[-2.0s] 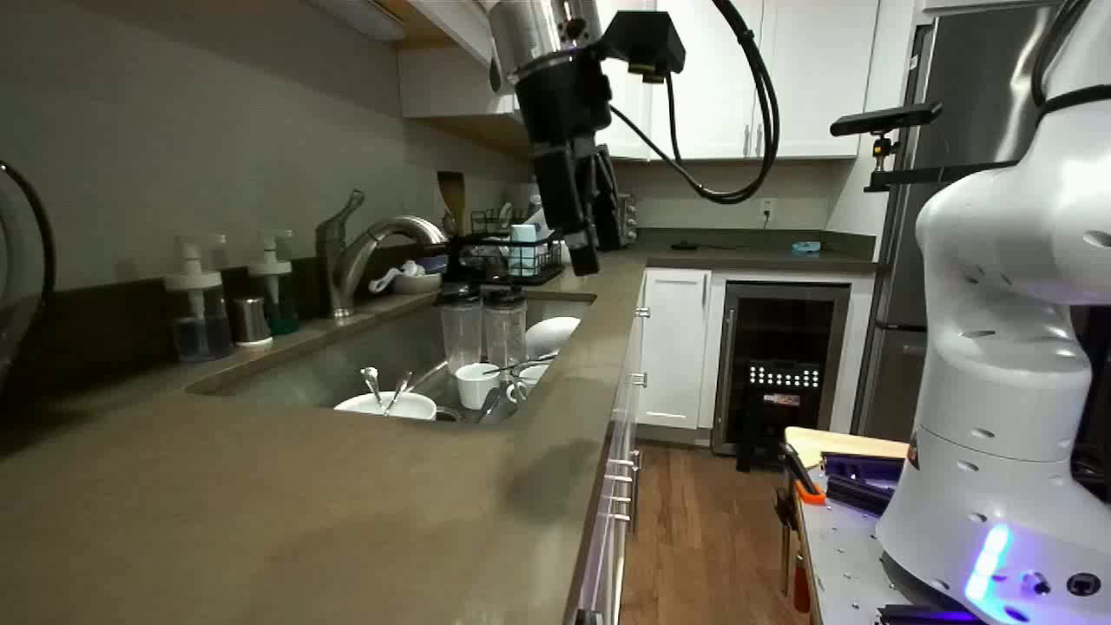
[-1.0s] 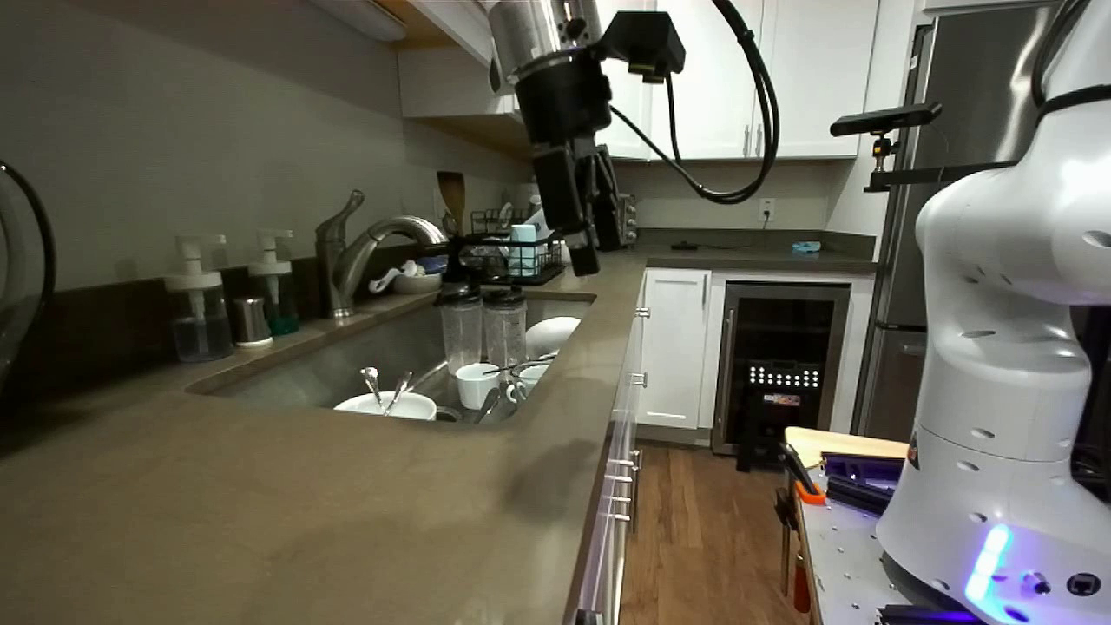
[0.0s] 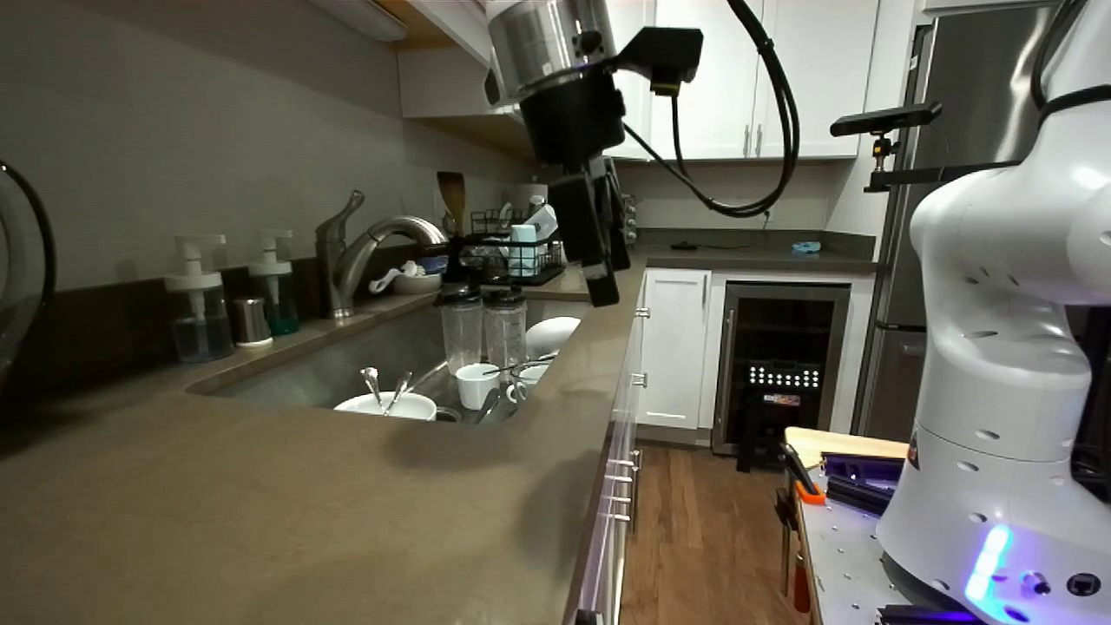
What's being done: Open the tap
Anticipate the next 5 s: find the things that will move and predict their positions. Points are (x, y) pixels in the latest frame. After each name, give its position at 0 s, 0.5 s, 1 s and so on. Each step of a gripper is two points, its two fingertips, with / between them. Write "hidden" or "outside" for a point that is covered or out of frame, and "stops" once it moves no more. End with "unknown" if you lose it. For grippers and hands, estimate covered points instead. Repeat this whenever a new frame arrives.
gripper: (620, 269)/(606, 302) (594, 262)/(572, 298) (555, 232)/(515, 255) (521, 217)/(475, 230) (492, 199)/(444, 206) (479, 200)/(435, 205) (457, 177)/(415, 179) (432, 169)/(391, 173) (419, 180)/(380, 183) (414, 188)/(375, 191) (405, 202)/(364, 208)

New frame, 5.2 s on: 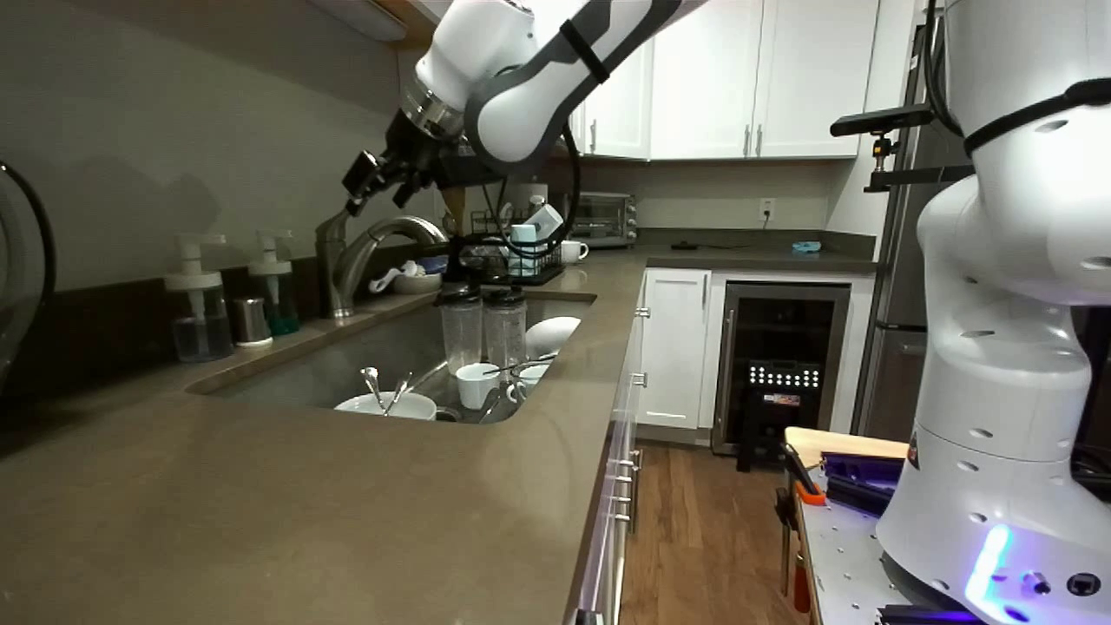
gripper: (396, 205)/(353, 212) (396, 181)/(353, 189) (374, 198)/(347, 204) (356, 209)/(351, 210) (361, 198)/(359, 198) (366, 206)/(364, 206) (374, 205)/(373, 206) (363, 209)/(362, 209) (361, 210)/(359, 210) (359, 200)/(357, 201) (349, 174)/(347, 175)

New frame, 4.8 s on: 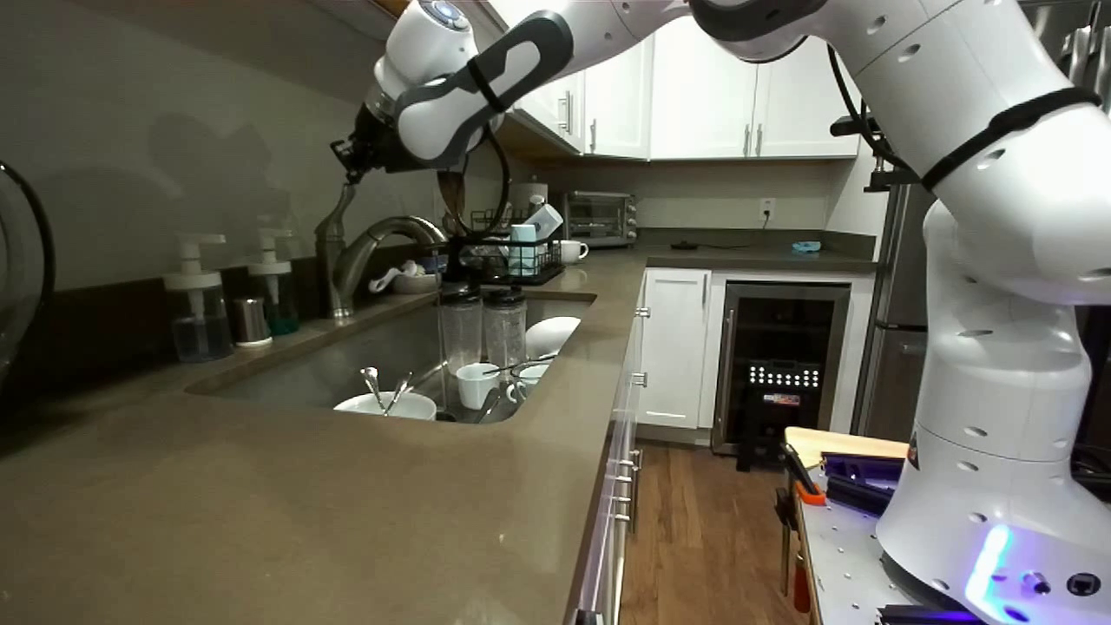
gripper: (352, 180)/(351, 180) (355, 174)/(353, 174) (363, 188)/(361, 189) (362, 195)/(361, 195) (364, 200)/(362, 201) (361, 203)/(360, 203) (359, 204)/(357, 204) (358, 204)/(356, 204) (350, 201)/(348, 201) (343, 199)/(342, 199) (339, 188)/(337, 188)

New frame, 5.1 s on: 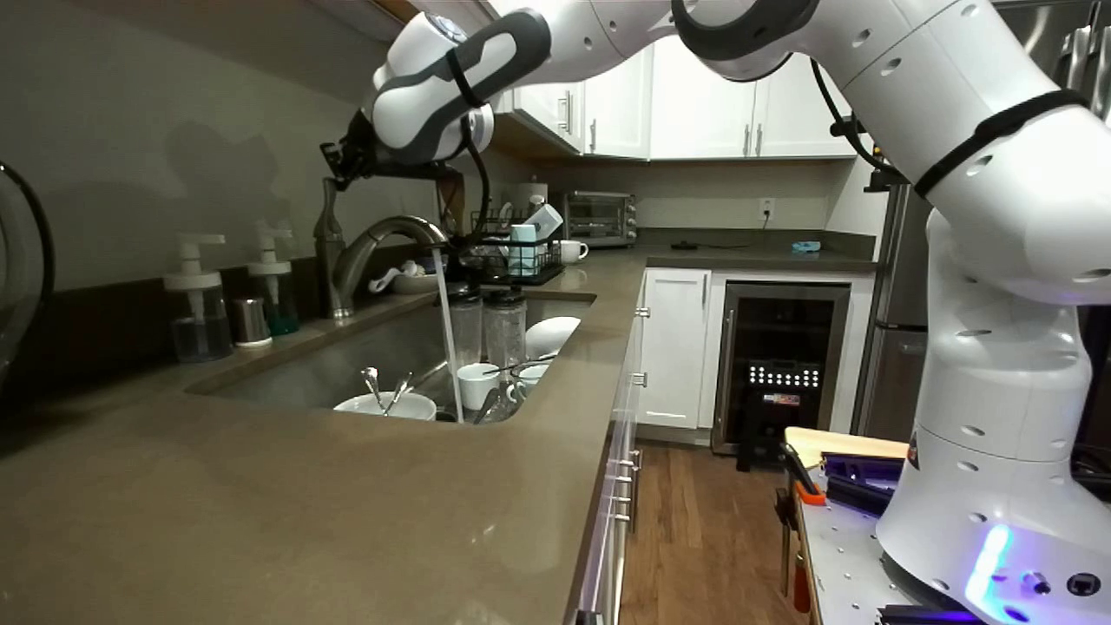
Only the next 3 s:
gripper: (339, 187)/(337, 187) (336, 176)/(334, 175) (346, 180)/(344, 179) (371, 176)/(369, 175) (399, 170)/(398, 170) (421, 164)/(420, 164) (435, 157)/(433, 157)

